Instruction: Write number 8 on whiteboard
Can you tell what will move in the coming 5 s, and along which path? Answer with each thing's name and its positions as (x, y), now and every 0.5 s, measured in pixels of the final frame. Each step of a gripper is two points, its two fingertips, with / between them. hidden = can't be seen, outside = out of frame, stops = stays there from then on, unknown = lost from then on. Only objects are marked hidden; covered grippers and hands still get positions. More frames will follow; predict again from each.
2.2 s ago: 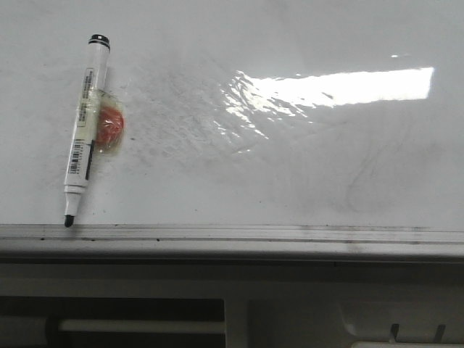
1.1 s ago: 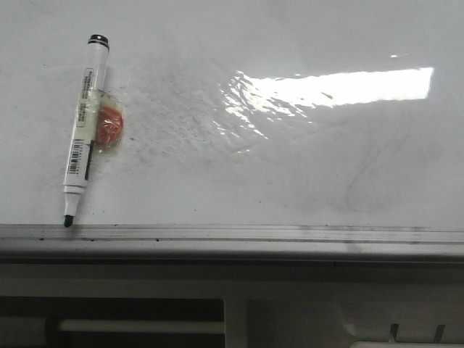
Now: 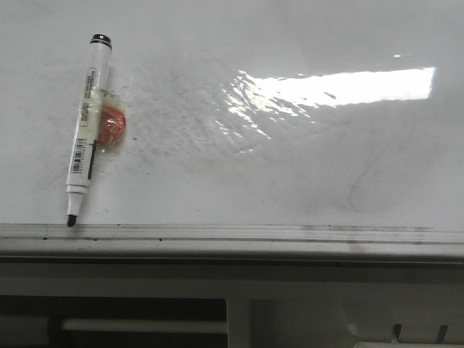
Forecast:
white marker with taped red magnet: (92, 127) (93, 127) (94, 127) (129, 93) (164, 58) (193, 30) hidden hidden (353, 4) (329, 13) (324, 18)
left black gripper: outside outside (101, 170)/(78, 164) (126, 158)/(99, 140) (150, 146)/(121, 117) (170, 136)/(138, 98) outside outside outside outside outside
right black gripper: outside outside outside outside outside (219, 13)/(199, 1) outside outside outside (318, 20)/(335, 9) (324, 19)/(340, 8)

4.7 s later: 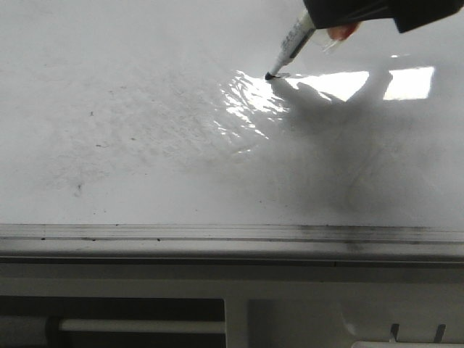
white marker with taped red magnet: (319, 19) (328, 17) (337, 16) (347, 15) (331, 51) (311, 61) (287, 54) (263, 48) (207, 49) (172, 65) (190, 85)
left black gripper: outside outside outside outside (16, 120)/(52, 93) (64, 124)/(83, 97) (144, 131)/(134, 103) (224, 138)/(186, 110) (214, 123)/(173, 101) (190, 91)/(161, 102) (193, 59)/(170, 109)
right black gripper: (318, 20)/(335, 9) (328, 18)/(344, 7) (339, 15)/(353, 5) (350, 13)/(362, 3) (331, 39)/(332, 14) outside outside outside outside outside outside

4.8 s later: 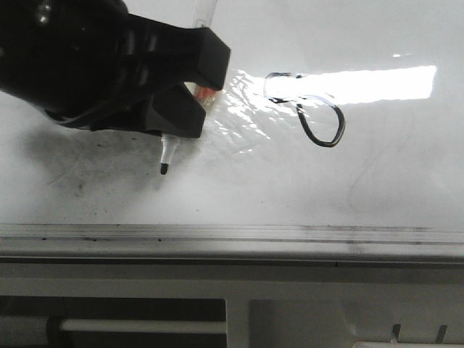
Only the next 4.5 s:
white marker with taped red magnet: (190, 84) (190, 87) (190, 89) (191, 91) (192, 91) (196, 90) (199, 89) (196, 90) (194, 91) (191, 91)
left black gripper: (220, 69)/(198, 123) (152, 45)/(126, 87) (83, 20)/(54, 51) (42, 6)/(10, 29) outside outside outside outside outside outside

